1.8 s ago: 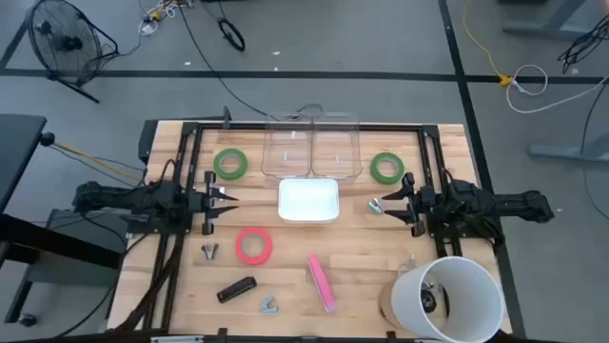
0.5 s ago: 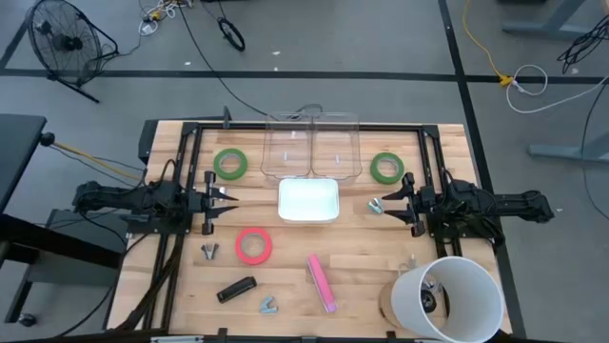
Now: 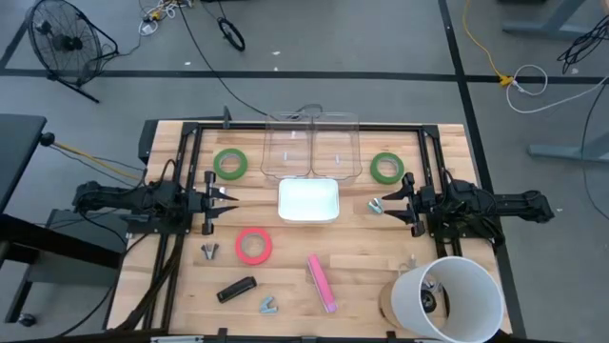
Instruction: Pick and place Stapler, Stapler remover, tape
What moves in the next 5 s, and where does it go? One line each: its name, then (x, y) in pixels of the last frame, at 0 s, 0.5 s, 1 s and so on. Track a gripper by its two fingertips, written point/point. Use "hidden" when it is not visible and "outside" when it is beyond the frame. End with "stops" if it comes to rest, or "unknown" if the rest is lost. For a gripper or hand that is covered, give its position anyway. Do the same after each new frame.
robot's right gripper: (384, 211)/(382, 199) (385, 210)/(383, 197) (393, 169)/(397, 159) (389, 167)/(396, 161) (389, 166)/(397, 160) (389, 165)/(397, 162) (382, 167)/(389, 163) (380, 177)/(387, 171) (380, 181)/(390, 170) (380, 181)/(389, 172) (382, 182)/(384, 180)

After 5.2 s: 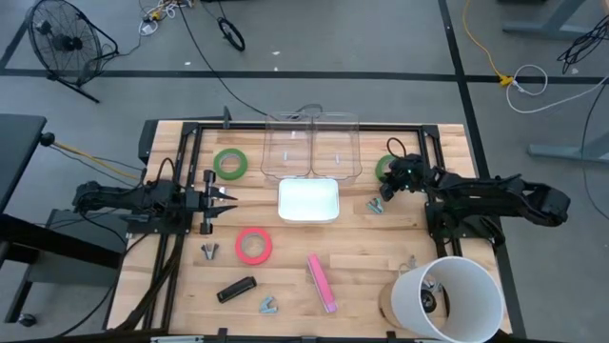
green tape roll: (390, 169) (385, 150) (369, 138) (352, 137) (334, 136) (333, 143) (332, 154) stops
robot's left gripper: (238, 200)/(237, 206) (238, 200)/(237, 206) (238, 197)/(238, 204) (238, 197)/(238, 204) (238, 198)/(238, 204) (238, 198)/(238, 204) (238, 198)/(238, 204) (233, 174)/(235, 178) (227, 163)/(231, 167) (228, 165)/(235, 175) (230, 168)/(237, 179)
robot's right gripper: (382, 181)/(384, 179) (375, 159)/(377, 157) (360, 148)/(362, 145) (331, 144)/(332, 141) (326, 147)/(327, 145) (324, 150)/(329, 142) (319, 151)/(326, 140) (309, 160)/(314, 149) (298, 176)/(300, 163) (296, 182)/(299, 168) (296, 181)/(298, 168)

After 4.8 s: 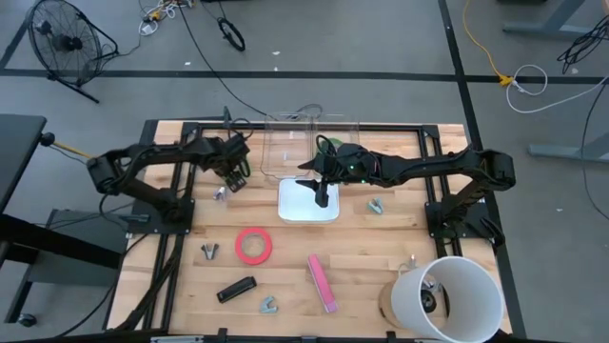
green tape roll: (230, 164) (228, 166) (237, 163) (256, 162) (266, 172) (281, 178) (296, 172) (312, 158) (328, 145) (338, 145) (336, 146)
robot's left gripper: (228, 167)/(236, 178) (234, 176)/(237, 180) (240, 170)/(242, 174) (254, 175)/(253, 181) (272, 195)/(270, 201) (285, 201)/(283, 207) (287, 191)/(285, 205) (276, 187)/(275, 204) (271, 191)/(271, 207) stops
robot's right gripper: (296, 181)/(298, 168) (296, 181)/(298, 168) (296, 181)/(298, 168) (290, 177)/(293, 164) (287, 173)/(290, 158) (288, 165)/(292, 151) (290, 160)/(291, 157) (325, 129)/(327, 127) (345, 128)/(347, 126) (349, 138)/(351, 137) (344, 140)/(351, 134)

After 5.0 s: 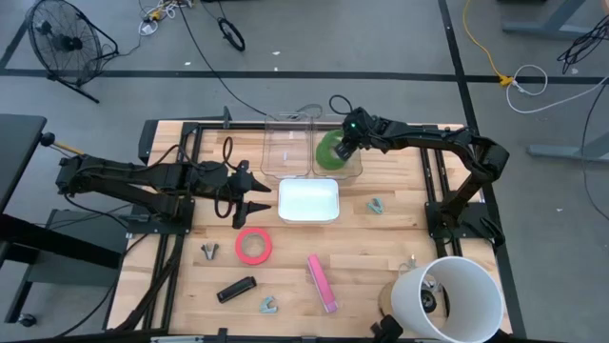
red tape roll: (253, 246) (253, 246) (253, 246) (253, 246) (253, 245) (252, 244) (266, 213) (278, 183) (283, 168) (284, 162) (293, 152)
robot's left gripper: (271, 191)/(271, 207) (265, 194)/(266, 209) (249, 204)/(254, 215) (244, 223)/(250, 234) (243, 231)/(247, 240) (247, 228)/(249, 232) (267, 193)/(269, 199) (265, 160)/(269, 165) (268, 149)/(273, 154) (268, 149)/(273, 153) (262, 151)/(273, 163)
robot's right gripper: (344, 140)/(351, 134) (333, 137)/(343, 127) (312, 177)/(316, 164) (309, 190)/(311, 175) (309, 190)/(311, 175) (309, 188)/(312, 174) (307, 190)/(310, 177) (301, 188)/(302, 174) (296, 181)/(298, 167) (294, 175)/(295, 170) (305, 158)/(307, 153)

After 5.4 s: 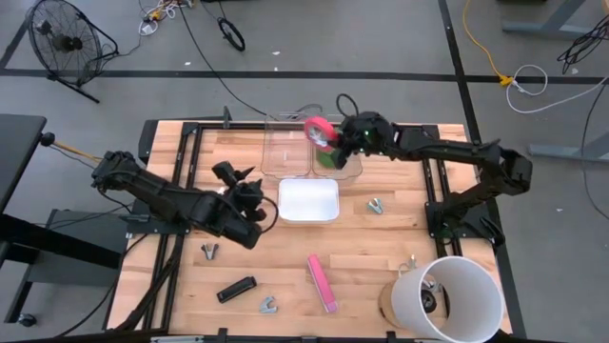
red tape roll: (322, 133) (329, 130) (334, 133) (337, 136) (336, 137) (336, 137) (339, 135) (337, 134) (330, 134) stops
robot's right gripper: (328, 140)/(332, 137) (338, 135)/(341, 133) (342, 140)/(344, 139) (345, 141)/(347, 140) (344, 142)/(346, 141) (343, 142)/(346, 141) (342, 141)/(349, 139) (345, 138)/(347, 138) (337, 142)/(338, 142) (335, 145)/(341, 143) (337, 140)/(346, 137)

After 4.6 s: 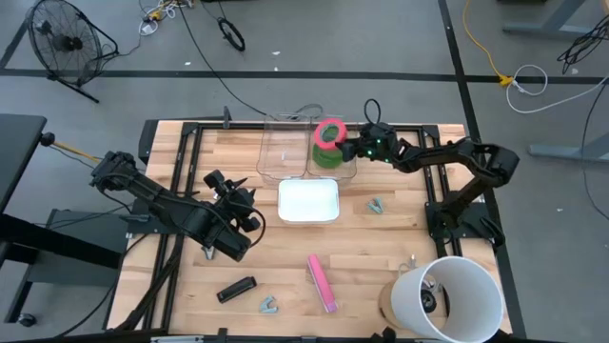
teal staple remover: (376, 206) (376, 206) (376, 206) (376, 206) (376, 206) (376, 206) (376, 206) hidden hidden (373, 201) (345, 193)
robot's right gripper: (335, 144)/(343, 141) (337, 141)/(347, 138) (343, 135)/(351, 133) (347, 130)/(354, 128) (365, 165)/(370, 158) (389, 191)/(397, 184) (380, 202)/(389, 194) (375, 205)/(385, 197) (375, 206)/(379, 202) (377, 201)/(377, 201) (351, 186)/(351, 186)

